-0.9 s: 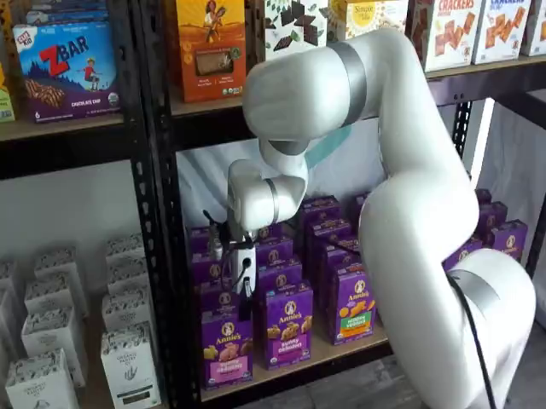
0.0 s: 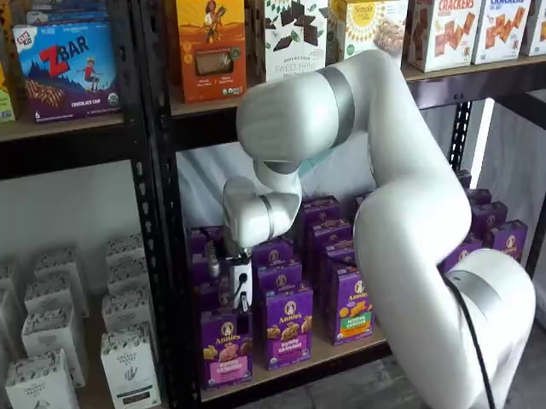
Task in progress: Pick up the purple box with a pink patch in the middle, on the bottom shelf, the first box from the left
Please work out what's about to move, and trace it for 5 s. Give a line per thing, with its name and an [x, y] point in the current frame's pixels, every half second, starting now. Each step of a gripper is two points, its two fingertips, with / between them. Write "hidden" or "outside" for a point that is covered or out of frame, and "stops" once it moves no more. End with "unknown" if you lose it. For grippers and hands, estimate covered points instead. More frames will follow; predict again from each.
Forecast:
robot gripper: [243, 333]/[239, 315] [243, 334]/[239, 316] [243, 330]/[239, 312] [245, 328]/[240, 310] [245, 335]/[241, 317] [242, 341]/[238, 323] [238, 343]/[235, 327] [238, 342]/[235, 330] [238, 340]/[235, 331] [238, 339]/[235, 330] [240, 335]/[238, 327]

